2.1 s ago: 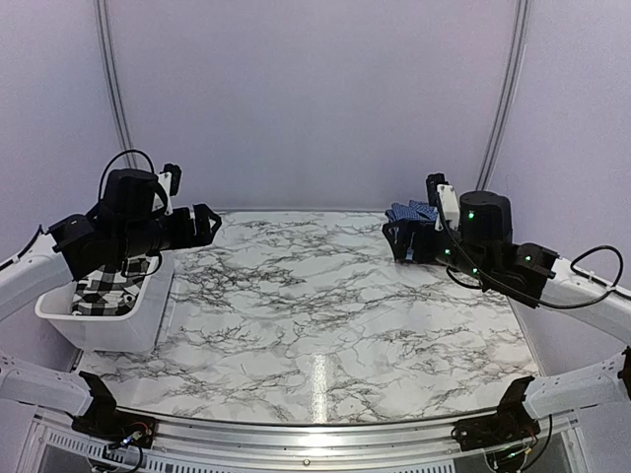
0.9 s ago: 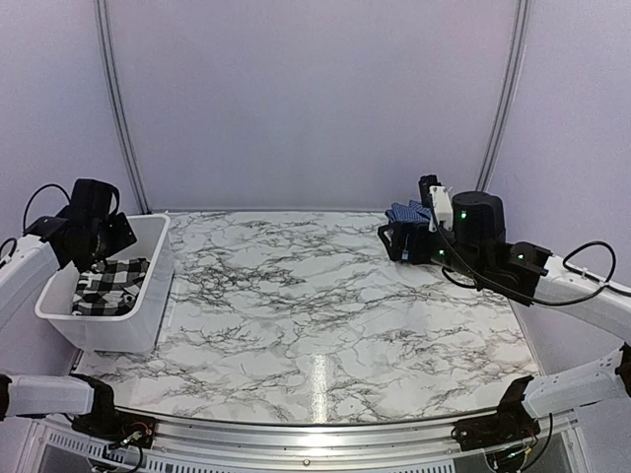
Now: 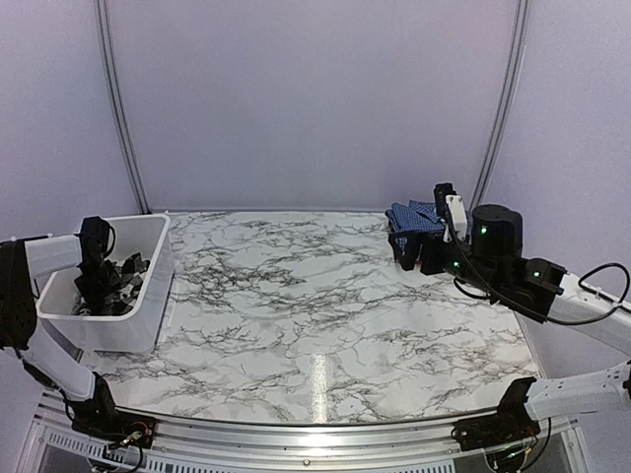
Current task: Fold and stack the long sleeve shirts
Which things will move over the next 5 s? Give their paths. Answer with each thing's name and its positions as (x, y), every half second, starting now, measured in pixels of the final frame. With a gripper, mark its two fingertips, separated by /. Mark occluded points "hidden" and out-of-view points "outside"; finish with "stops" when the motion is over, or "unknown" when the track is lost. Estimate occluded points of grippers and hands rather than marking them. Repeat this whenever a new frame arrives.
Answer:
black and white checked shirt: (110, 291) (111, 289) (119, 210) (208, 207) (305, 235) (329, 290) (333, 258) (352, 333) stops
robot's left gripper: (97, 299)/(111, 290) (103, 281)/(104, 280) (96, 182)/(97, 181) (150, 98)/(152, 97) (301, 205)/(303, 205) (333, 265)/(334, 265) (346, 225)/(347, 225) (300, 248)/(325, 240) (342, 316)/(366, 331) (348, 363)/(368, 387) (356, 363)/(360, 369)
robot's right gripper: (391, 236)/(426, 235) (389, 236)/(423, 234) (384, 241)/(418, 238) (383, 235)/(417, 232) (384, 236)/(419, 233) (383, 240)/(417, 236) (390, 246)/(427, 242) (397, 248)/(434, 245) (409, 276)/(446, 274) (413, 285)/(448, 286) (411, 283)/(446, 284)

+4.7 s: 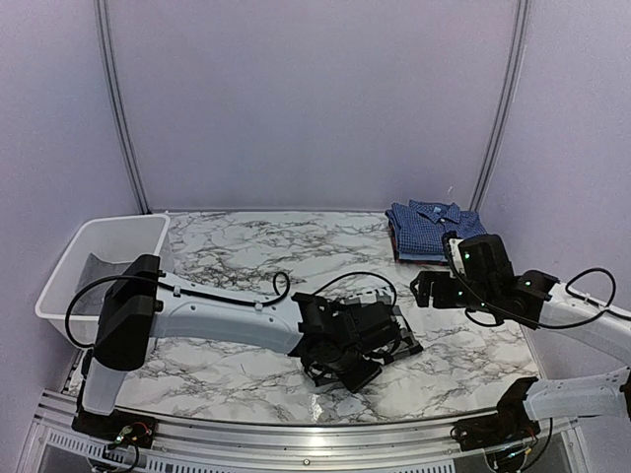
black and white checked shirt: (353, 335) (353, 335) (349, 326) (345, 315) (340, 304) (340, 309) (340, 311) (335, 315) (329, 314) stops
robot's left gripper: (352, 360)/(368, 380) (357, 363)/(357, 363) (356, 315)/(356, 315) (297, 240)/(297, 240) (293, 230)/(293, 230) (287, 212)/(310, 214) (287, 245)/(313, 244) (305, 283)/(329, 280) (296, 262)/(320, 256) (269, 259)/(296, 254) (249, 311)/(276, 308)
robot's right gripper: (412, 285)/(448, 285) (410, 284)/(446, 284) (409, 286)/(445, 285) (405, 287)/(440, 285) (399, 290)/(433, 287) (384, 313)/(417, 306) (372, 324)/(395, 316) (366, 339)/(381, 332) (336, 354)/(355, 346) (359, 295)/(379, 292) (360, 309)/(376, 307)

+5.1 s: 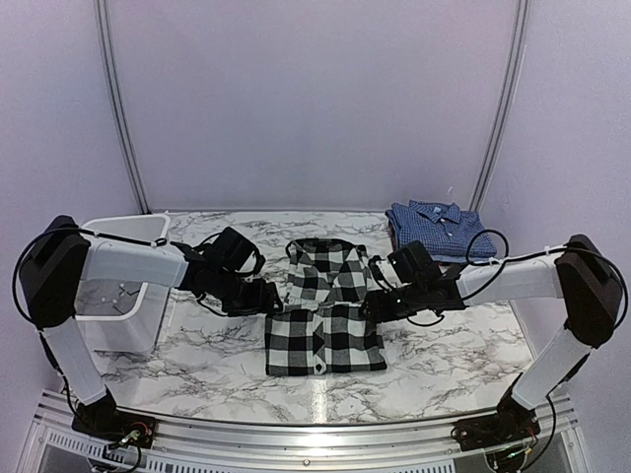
black and white checked shirt: (325, 311) (325, 311) (326, 311) (326, 332) (327, 346) (328, 354) (328, 354) (328, 354) (328, 354) (321, 350) (310, 345)
robot's left gripper: (256, 311)/(281, 308) (277, 316)/(277, 316) (298, 321)/(298, 321) (272, 412)/(272, 412) (260, 406)/(269, 412) (274, 337)/(292, 342) (274, 313)/(293, 316) (276, 315)/(293, 318) (286, 317)/(286, 317) (283, 294)/(283, 294) (266, 291)/(282, 294)
robot's right gripper: (360, 312)/(374, 310) (365, 311)/(365, 311) (352, 311)/(352, 311) (372, 392)/(372, 392) (379, 393)/(383, 389) (366, 350)/(383, 341) (355, 315)/(373, 312) (350, 316)/(368, 312) (353, 313)/(362, 311) (357, 306)/(357, 306) (357, 299)/(357, 299)

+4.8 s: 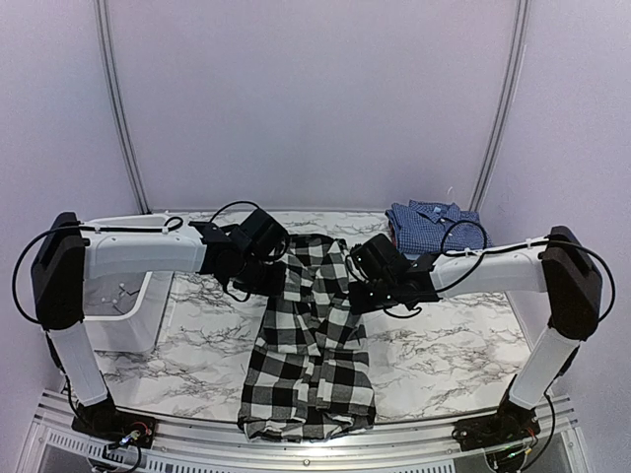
black and white checked shirt: (310, 345) (310, 345) (310, 345) (310, 342) (310, 327) (306, 318) (296, 323) (298, 326) (301, 329) stops
robot's left gripper: (272, 286)/(279, 287) (262, 299)/(279, 301) (262, 303)/(269, 303) (264, 295)/(264, 295) (189, 198)/(189, 198) (140, 146)/(140, 146) (163, 160)/(163, 160) (188, 190)/(188, 190) (209, 234)/(210, 234) (202, 244)/(227, 242) (229, 242)/(260, 240)
robot's right gripper: (356, 298)/(356, 298) (360, 300)/(360, 300) (362, 298)/(362, 298) (366, 297)/(366, 297) (436, 239)/(436, 239) (496, 199)/(496, 199) (495, 193)/(495, 193) (512, 181)/(512, 181) (471, 218)/(471, 218) (428, 254)/(449, 254) (331, 304)/(350, 296)

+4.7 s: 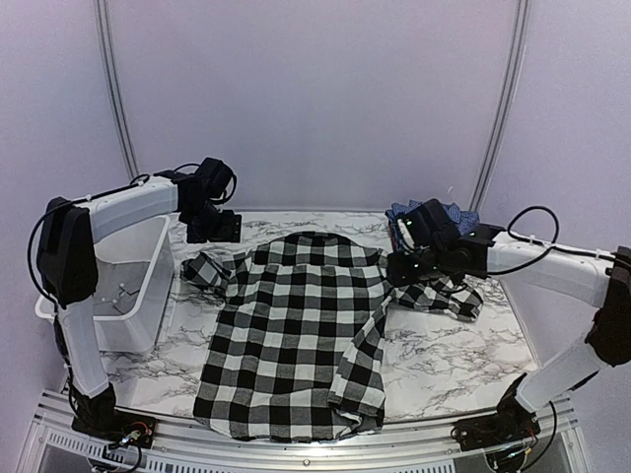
black and white checked shirt: (303, 331) (304, 332) (304, 331) (298, 322) stops
robot's left gripper: (207, 240)/(237, 239) (249, 266)/(279, 263) (246, 288)/(275, 282) (237, 269)/(263, 260) (239, 266)/(265, 258) (240, 264)/(266, 256) (238, 263)/(264, 256) (235, 264)/(261, 256) (233, 264)/(259, 256) (235, 263)/(261, 256) (254, 246)/(284, 243)
robot's right gripper: (388, 272)/(408, 268) (310, 330)/(327, 321) (346, 358)/(364, 348) (390, 369)/(411, 361) (372, 362)/(391, 355) (352, 401)/(371, 387) (339, 398)/(359, 387) (360, 389)/(360, 389) (374, 422)/(374, 421) (355, 406)/(393, 382) (387, 294)/(424, 296)

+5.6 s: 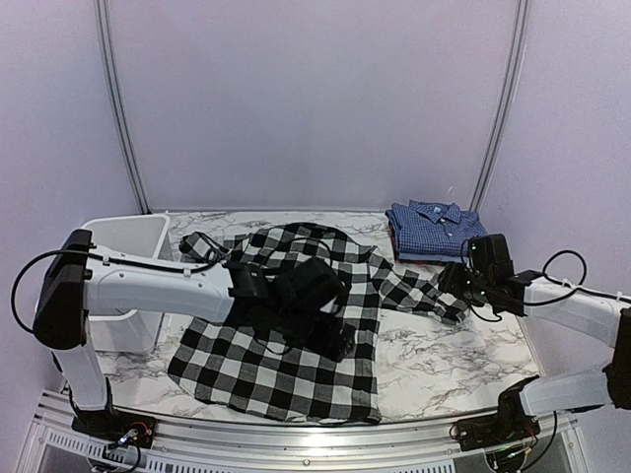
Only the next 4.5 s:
black and white checked shirt: (294, 319) (294, 319) (294, 319) (294, 319) (293, 319) (293, 319) (292, 318) (290, 315) (286, 312) (277, 310)
robot's left gripper: (318, 333)/(353, 348) (373, 391)/(387, 399) (371, 409)/(384, 417) (366, 412)/(366, 412) (364, 386)/(364, 386) (358, 391)/(358, 391) (355, 400)/(355, 400) (360, 403)/(360, 403) (344, 394)/(344, 394) (298, 375)/(298, 375)
robot's right gripper: (439, 277)/(460, 285) (433, 271)/(452, 278) (429, 275)/(448, 281) (430, 278)/(451, 286) (428, 272)/(450, 276) (435, 281)/(445, 282) (454, 240)/(454, 240) (466, 166)/(466, 166) (415, 146)/(415, 146) (334, 121)/(334, 121)

